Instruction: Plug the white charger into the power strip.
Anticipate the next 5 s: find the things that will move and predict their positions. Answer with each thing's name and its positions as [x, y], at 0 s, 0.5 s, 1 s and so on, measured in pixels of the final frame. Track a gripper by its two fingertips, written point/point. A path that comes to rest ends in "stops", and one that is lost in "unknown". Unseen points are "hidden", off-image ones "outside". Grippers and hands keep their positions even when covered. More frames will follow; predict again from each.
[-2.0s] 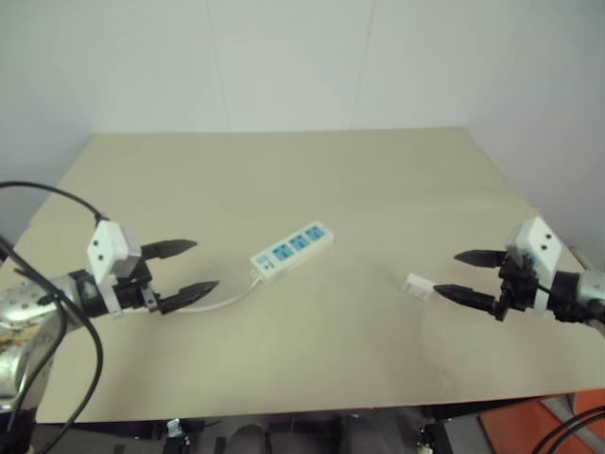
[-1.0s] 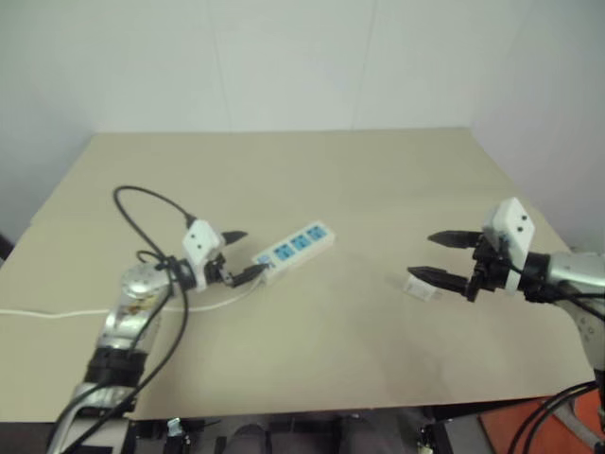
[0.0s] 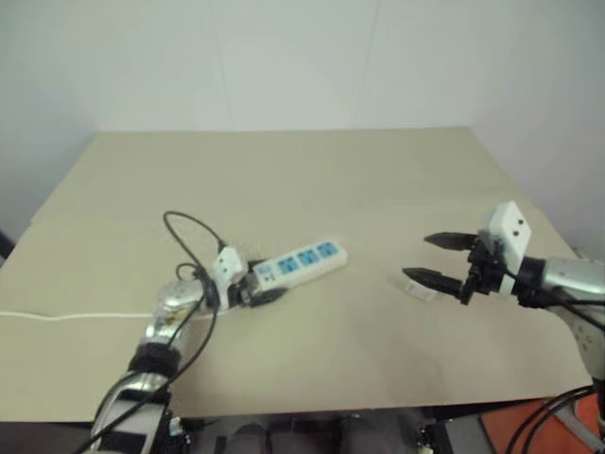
white power strip with blue sockets: [300, 267] [309, 305] [305, 308] [301, 311] [300, 310] [300, 307] [305, 309] [311, 313] [320, 318] [325, 318] [328, 318]
white charger: [421, 288] [423, 288] [421, 288] [419, 288] [419, 288] [419, 288] [421, 288] [423, 289] [426, 290] [432, 292] [436, 293]
left gripper: [270, 260]/[288, 289] [276, 291]/[289, 329] [278, 294]/[291, 334] [280, 296]/[293, 339] [279, 296]/[291, 338] [275, 294]/[288, 335] [277, 297]/[289, 335] [284, 299]/[291, 335] [293, 301]/[296, 336] [297, 300]/[300, 336] [300, 300]/[302, 337]
right gripper: [423, 238]/[402, 270] [418, 235]/[396, 267] [417, 235]/[396, 267] [417, 235]/[395, 267] [412, 234]/[391, 265] [407, 234]/[387, 266] [407, 231]/[386, 261] [408, 226]/[387, 254] [414, 221]/[389, 243] [419, 241]/[399, 270] [424, 259]/[408, 294]

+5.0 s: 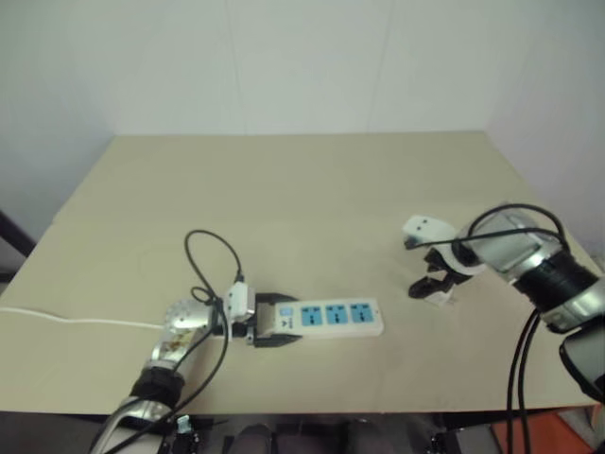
white charger: [436, 293] [434, 293] [435, 297] [387, 242] [340, 269] [311, 287] [299, 295] [301, 300] [296, 302] [301, 304] [305, 306]
right gripper: [424, 259]/[408, 294] [422, 271]/[406, 302] [419, 283]/[409, 297] [369, 228]/[362, 237] [327, 253]/[321, 265] [298, 271]/[293, 284] [285, 279]/[282, 293] [288, 284]/[285, 300] [284, 286]/[281, 302] [289, 288]/[285, 304] [294, 290]/[290, 306]

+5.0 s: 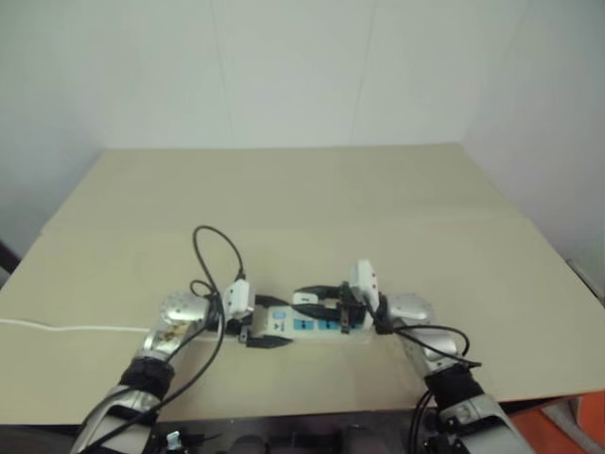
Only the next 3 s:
left gripper: [290, 304]/[294, 340] [285, 305]/[287, 340] [283, 305]/[286, 341] [286, 305]/[289, 343] [281, 296]/[283, 339] [239, 277]/[242, 324] [214, 274]/[218, 321]
right gripper: [294, 290]/[290, 306] [286, 292]/[284, 309] [285, 293]/[282, 310] [291, 290]/[288, 320] [323, 279]/[317, 318] [398, 263]/[388, 302] [424, 265]/[416, 305]

